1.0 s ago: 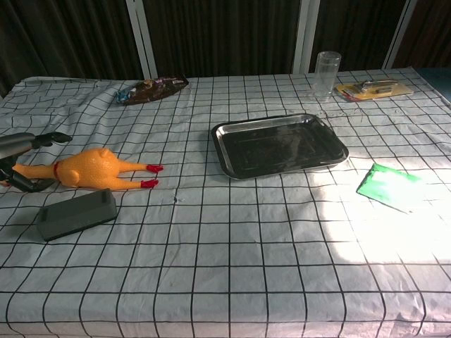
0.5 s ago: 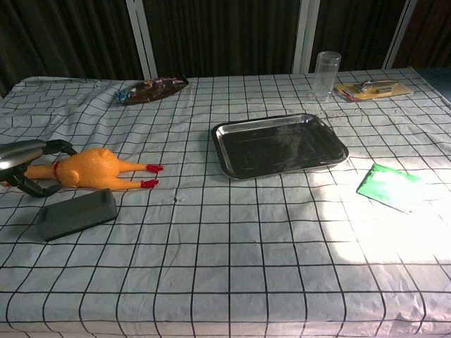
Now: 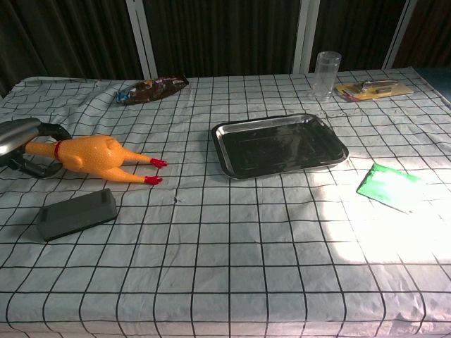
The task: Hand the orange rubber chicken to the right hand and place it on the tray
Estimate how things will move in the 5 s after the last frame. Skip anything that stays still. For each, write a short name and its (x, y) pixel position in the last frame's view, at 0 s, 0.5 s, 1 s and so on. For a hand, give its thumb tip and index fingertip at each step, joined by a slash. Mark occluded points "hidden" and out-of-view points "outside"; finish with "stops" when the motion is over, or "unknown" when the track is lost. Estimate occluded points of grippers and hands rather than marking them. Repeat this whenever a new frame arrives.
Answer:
orange rubber chicken: (86, 156) (97, 125) (135, 138) (169, 146) (165, 143) (161, 140) (166, 149) (170, 152) (169, 153) (171, 151) (174, 154)
left robot hand: (62, 165)/(72, 140) (70, 139)/(75, 111) (109, 151)/(115, 123) (139, 160)/(145, 130) (136, 158)/(142, 126) (135, 162)/(139, 125) (137, 169)/(140, 134) (140, 171)/(142, 138) (139, 172)/(142, 137) (136, 171)/(139, 140) (136, 172)/(139, 143)
right robot hand: outside outside (358, 127)/(322, 37) (234, 166)/(210, 94) (192, 168)/(185, 108) (183, 163)/(175, 106) (184, 173)/(174, 113) (179, 171)/(162, 106) (168, 163)/(161, 121) (182, 165)/(169, 104) (194, 172)/(178, 105)

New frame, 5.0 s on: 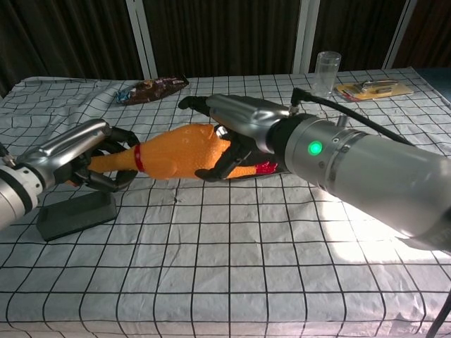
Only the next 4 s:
orange rubber chicken: (175, 155) (168, 144) (182, 126) (239, 95) (294, 91) (281, 123) (277, 134) stops
left robot hand: (136, 172)/(140, 144) (132, 167)/(134, 136) (124, 158)/(129, 122) (91, 147)/(102, 90) (52, 150)/(62, 96) (47, 158)/(58, 107) (43, 160)/(55, 109) (42, 158)/(54, 108) outside
right robot hand: (195, 173)/(178, 106) (188, 151)/(182, 108) (205, 131)/(201, 88) (263, 100)/(265, 55) (317, 98)/(322, 62) (301, 131)/(305, 100) (300, 140)/(301, 99) (350, 122)/(348, 58) (403, 107)/(398, 31)

